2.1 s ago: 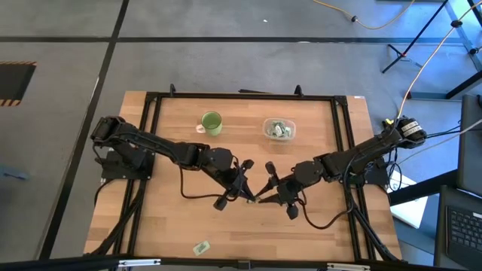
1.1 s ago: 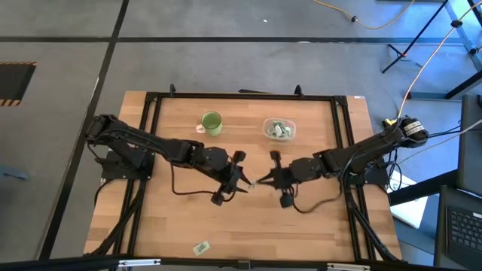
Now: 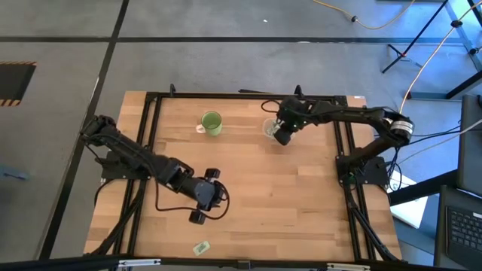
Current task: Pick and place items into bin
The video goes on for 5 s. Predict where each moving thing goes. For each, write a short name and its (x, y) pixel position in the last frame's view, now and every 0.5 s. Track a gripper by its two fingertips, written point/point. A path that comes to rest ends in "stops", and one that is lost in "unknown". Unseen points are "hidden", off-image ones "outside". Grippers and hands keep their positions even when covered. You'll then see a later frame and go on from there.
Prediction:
light green tea packet: (201, 248) (201, 248) (201, 248) hidden hidden hidden hidden hidden (251, 156) stops
robot's left gripper: (222, 200)/(220, 205) (220, 204)/(218, 210) (213, 234)/(211, 240) (208, 239)/(205, 245) (206, 242)/(204, 244) (205, 243)/(205, 243) (217, 226)/(217, 226) (235, 160)/(235, 160) (248, 150)/(248, 150) (251, 149)/(251, 149) (252, 149)/(252, 149)
robot's right gripper: (281, 131)/(281, 130) (284, 124)/(288, 121) (281, 123)/(285, 119) (277, 130)/(281, 126) (277, 131)/(281, 127) (277, 131)/(281, 127) (274, 137)/(278, 132) (258, 158)/(259, 151) (255, 171)/(254, 157) (250, 166)/(251, 152) (250, 162)/(251, 156)

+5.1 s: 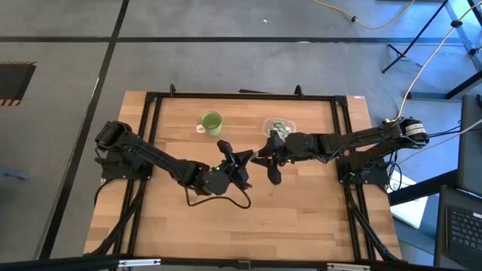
light green tea packet: (255, 155) (263, 145) (271, 135) (279, 126) hidden hidden hidden (284, 128) stops
robot's left gripper: (252, 150)/(252, 150) (252, 155)/(252, 155) (244, 148)/(246, 154) (227, 150)/(228, 156) (214, 152)/(215, 158) (202, 147)/(203, 152) (196, 143)/(196, 147) (191, 138)/(192, 143) (190, 129)/(191, 134) (188, 121)/(190, 124) (183, 119)/(185, 122)
robot's right gripper: (250, 161)/(251, 156) (251, 159)/(251, 159) (253, 159)/(253, 159) (282, 132)/(282, 132) (283, 133)/(283, 132) (284, 131)/(287, 129) (295, 117)/(301, 113) (303, 121)/(309, 117) (307, 121)/(313, 117) (314, 122)/(319, 117) (322, 119)/(326, 115)

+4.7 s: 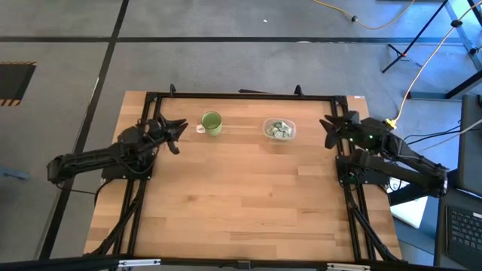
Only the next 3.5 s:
robot's right gripper: (318, 121)/(323, 116) (319, 119)/(323, 114) (309, 122)/(313, 118) stops

